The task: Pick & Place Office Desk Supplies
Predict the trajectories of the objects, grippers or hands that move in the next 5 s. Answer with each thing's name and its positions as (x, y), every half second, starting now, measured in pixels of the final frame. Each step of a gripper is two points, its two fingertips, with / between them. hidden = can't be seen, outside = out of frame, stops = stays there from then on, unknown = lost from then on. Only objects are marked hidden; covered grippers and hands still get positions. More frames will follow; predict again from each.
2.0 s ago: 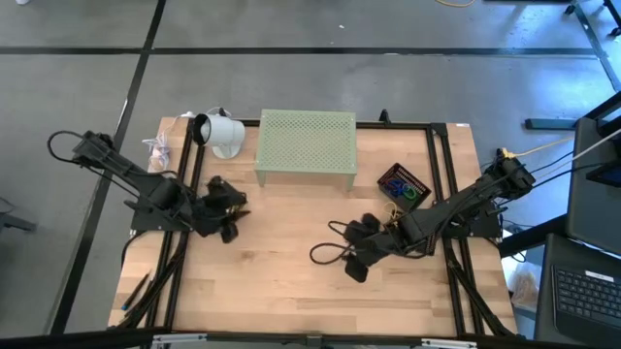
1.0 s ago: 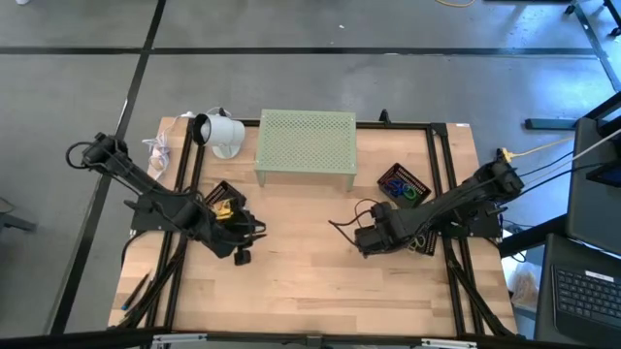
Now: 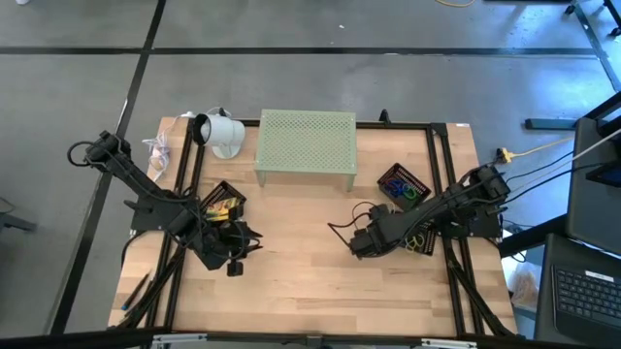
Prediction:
black basket with yellow cord: (412, 234) (405, 226) (378, 206) (341, 173) (317, 147) (313, 132) (309, 130) stops
black basket with blue and green loops: (404, 188) (400, 179) (397, 174) stops
robot's right gripper: (382, 232)/(390, 230) (388, 238)/(389, 237) (385, 240)/(385, 239) (342, 205)/(342, 205) (319, 171)/(319, 170) (319, 154)/(319, 153) (314, 156)/(314, 156) (313, 156)/(313, 154) (313, 157)/(313, 154) (331, 155)/(334, 144) (361, 172)/(366, 162)

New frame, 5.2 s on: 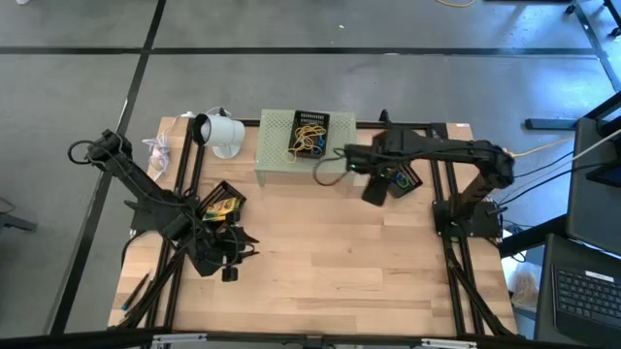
black basket with blue and green loops: (397, 174) (397, 174) (397, 174) (397, 174) (397, 174) (405, 174) (390, 154) (357, 139) (348, 136) (344, 136) (341, 137)
robot's right gripper: (377, 184)/(381, 175) (402, 202)/(403, 193) (400, 205)/(400, 192) (400, 202)/(399, 189) (398, 200)/(398, 195) (396, 195)/(396, 194) (382, 170)/(382, 170) (349, 158)/(349, 157) (340, 154)/(340, 153) (333, 155)/(333, 154) (338, 152)/(338, 152)

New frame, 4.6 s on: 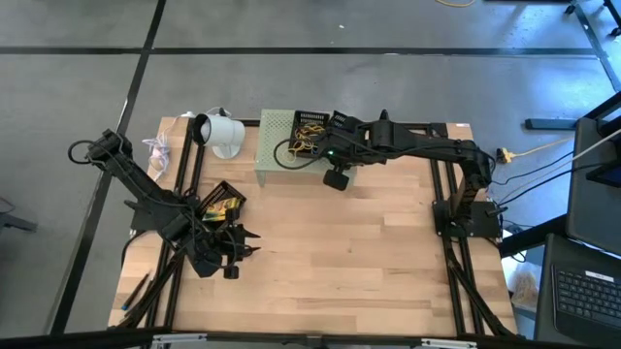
black basket with yellow box: (220, 206) (220, 206) (220, 206) (220, 206) (220, 206) (220, 206) (220, 206) (220, 206) (216, 206) (226, 206) (240, 193)
robot's left gripper: (260, 238)/(260, 247) (260, 238)/(260, 247) (260, 238)/(260, 247) (260, 238)/(260, 247) (260, 238)/(260, 247) (255, 247)/(255, 257) (215, 247)/(211, 257) (208, 226)/(203, 235) (208, 229)/(208, 232) (222, 241)/(222, 242) (237, 209)/(237, 209)
robot's right gripper: (334, 155)/(334, 154) (338, 154)/(338, 154) (330, 157)/(330, 157) (330, 159)/(330, 158) (327, 160)/(329, 155) (328, 161)/(333, 150) (333, 176)/(337, 165) (333, 180)/(336, 170) (333, 180)/(336, 170) (333, 180)/(336, 170) (341, 188)/(343, 177)

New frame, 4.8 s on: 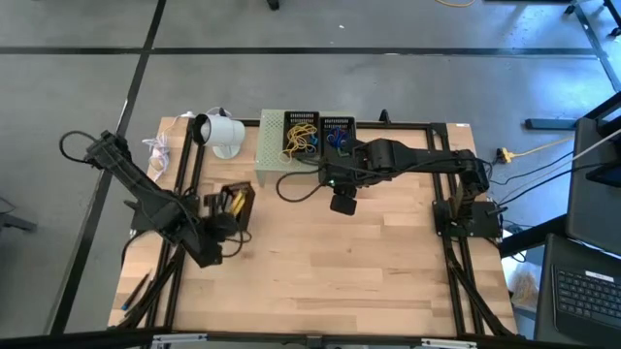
black basket with yellow box: (235, 207) (247, 173) (260, 139) (264, 131) stops
robot's left gripper: (233, 230)/(233, 231) (249, 181)/(249, 181) (262, 153)/(262, 154) (267, 155)/(268, 155) (268, 151)/(268, 154) (274, 149)/(274, 151) (271, 143)/(271, 147) (234, 133)/(234, 133) (235, 126)/(235, 126) (240, 126)/(240, 126) (243, 126)/(243, 126)
robot's right gripper: (338, 184)/(341, 173) (342, 192)/(344, 181) (345, 194)/(347, 183) (346, 194)/(348, 183) (346, 194)/(348, 183) (346, 194)/(348, 183) (346, 194)/(348, 183) (346, 194)/(348, 183) (346, 194)/(348, 183) (346, 195)/(348, 185) (347, 200)/(348, 189)

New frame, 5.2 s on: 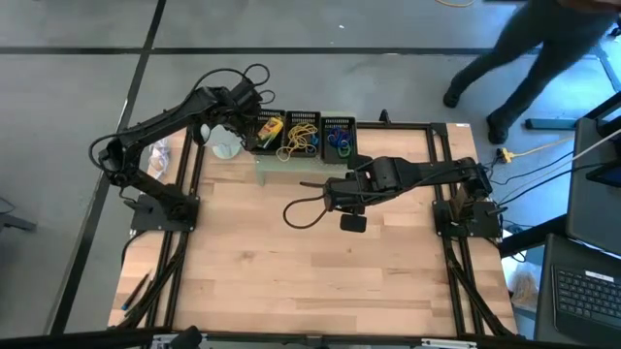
robot's left gripper: (245, 126)/(245, 126) (249, 130)/(249, 130) (241, 129)/(241, 129) (232, 128)/(232, 129) (236, 161)/(236, 161) (259, 192)/(259, 192) (265, 205)/(265, 206) stops
robot's right gripper: (347, 200)/(348, 189) (347, 200)/(348, 189) (347, 200)/(348, 189) (356, 193)/(357, 181) (369, 203)/(370, 190) (366, 216)/(367, 205) (362, 216)/(364, 206) (364, 218)/(366, 209) (372, 215)/(374, 206) (377, 212)/(379, 203) (381, 209)/(384, 200)

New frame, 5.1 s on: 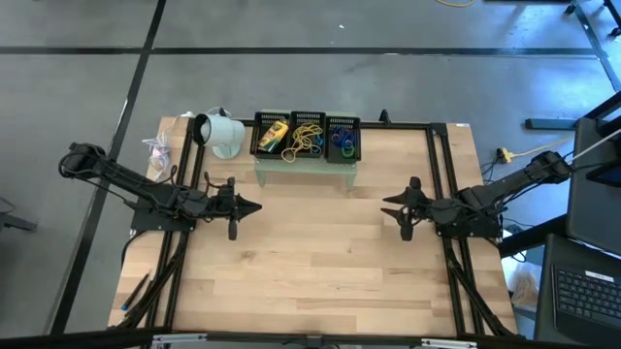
robot's right gripper: (381, 209)/(384, 200) (380, 209)/(382, 200) (381, 205)/(383, 198) (380, 213)/(382, 206) (380, 222)/(381, 214) stops

